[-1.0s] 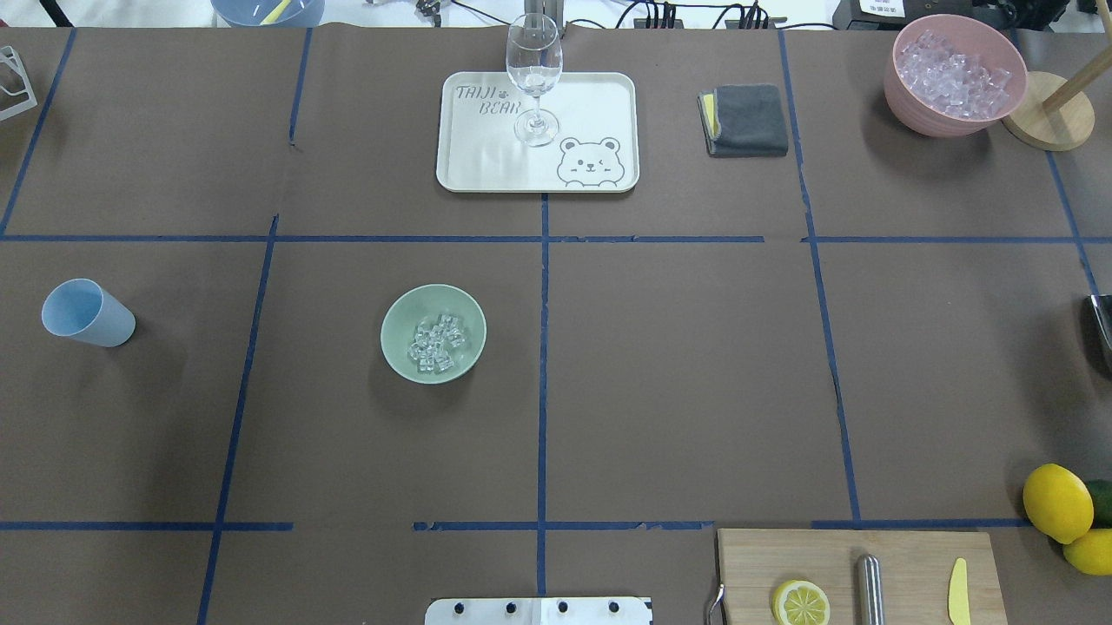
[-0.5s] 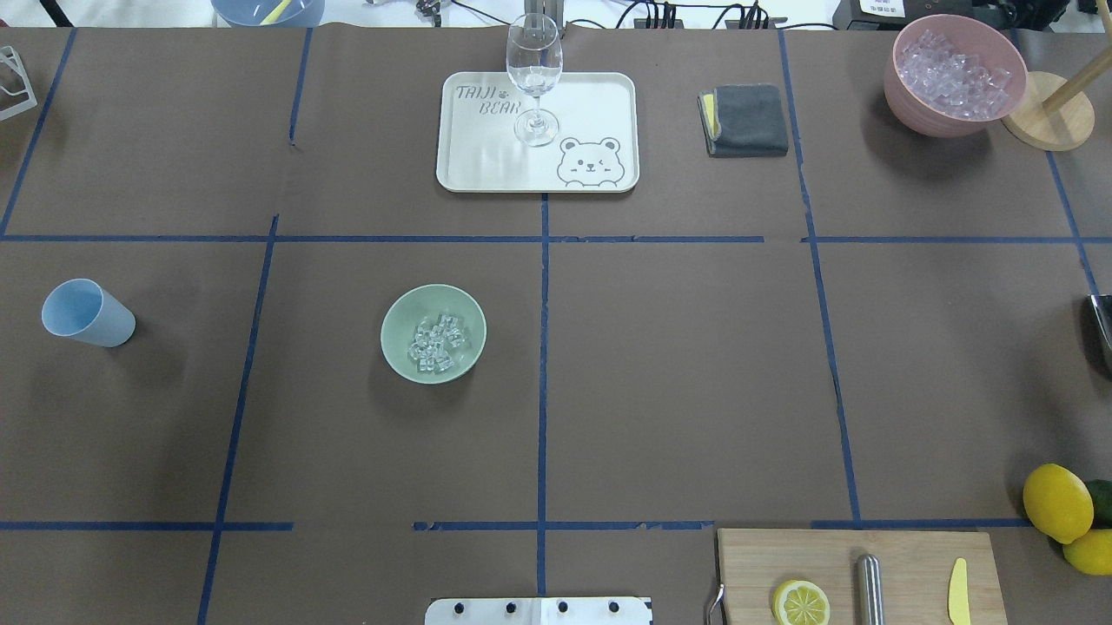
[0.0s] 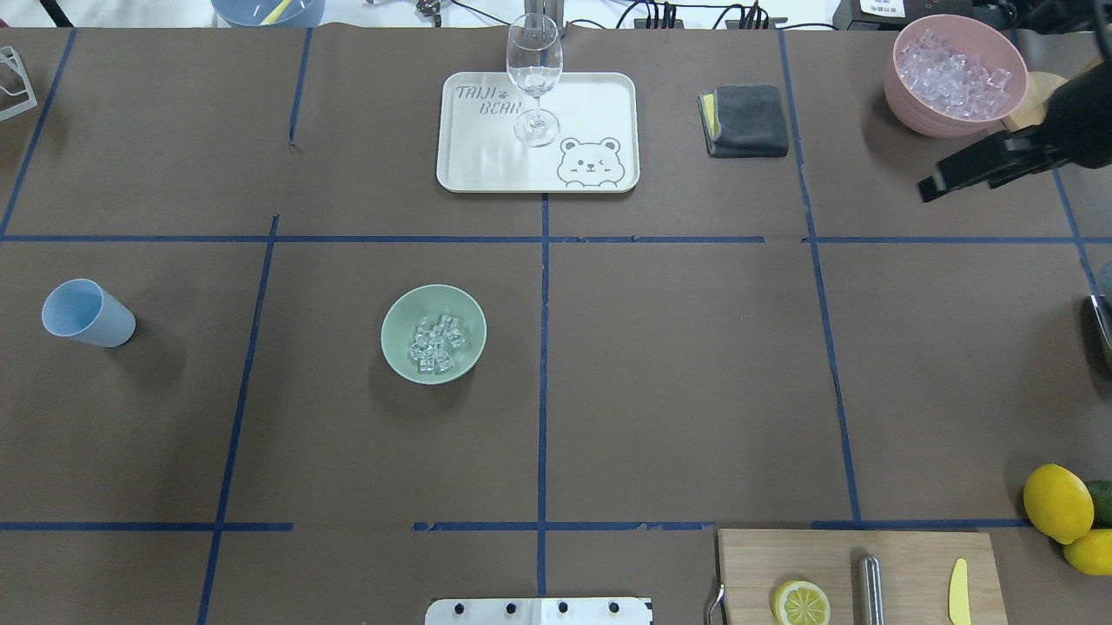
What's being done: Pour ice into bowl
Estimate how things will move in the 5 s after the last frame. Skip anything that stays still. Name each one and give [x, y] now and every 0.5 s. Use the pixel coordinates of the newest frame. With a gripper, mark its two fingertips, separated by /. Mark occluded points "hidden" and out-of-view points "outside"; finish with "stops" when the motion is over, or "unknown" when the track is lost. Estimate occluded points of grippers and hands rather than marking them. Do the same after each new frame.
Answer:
green bowl with ice: [433, 333] [433, 333] [433, 333] [433, 333] [433, 333] [433, 333] [429, 327] [423, 316] [416, 304] [580, 285] [784, 264]
robot's right gripper: [929, 194]/[990, 181] [711, 244]/[783, 236] [534, 283]/[612, 281] [466, 301]/[536, 300] [461, 324]/[525, 321] [461, 332]/[516, 329] [461, 337]/[505, 334] [479, 335]/[482, 334] [468, 311]/[471, 311] [574, 237]/[577, 237] [820, 216]/[823, 215]

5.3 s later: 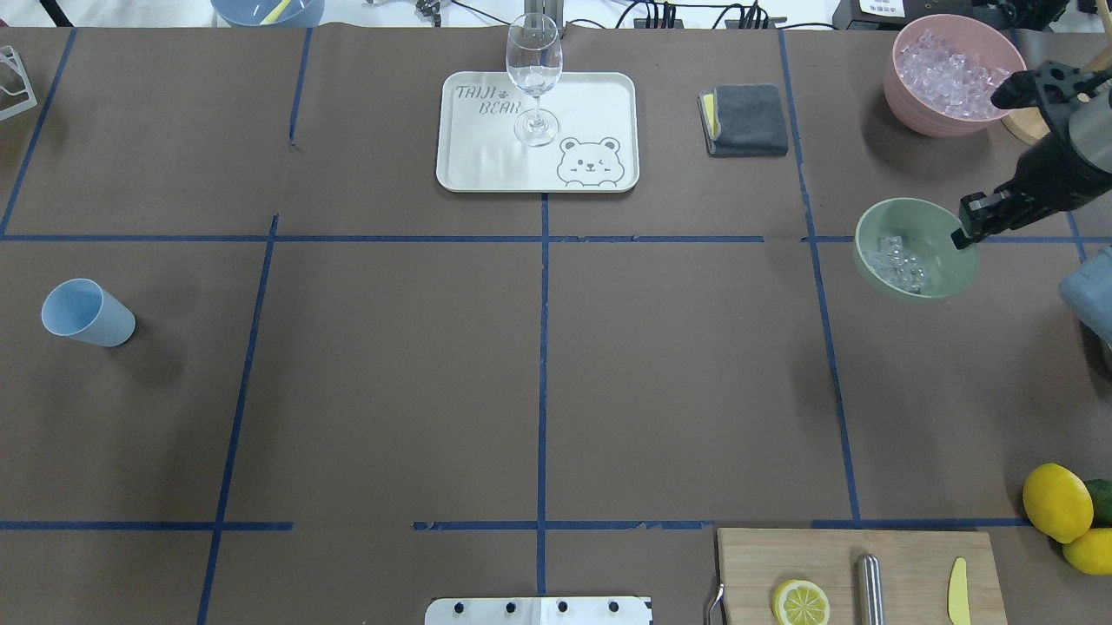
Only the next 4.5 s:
green bowl with ice: [916, 250] [953, 278] [933, 292] [915, 303] [911, 310] stops
robot's right gripper: [949, 241]/[952, 241] [995, 277]/[997, 277] [970, 291]/[972, 291] [948, 305]/[951, 305] [939, 303]/[956, 302] [954, 274]/[1007, 272] outside outside outside outside

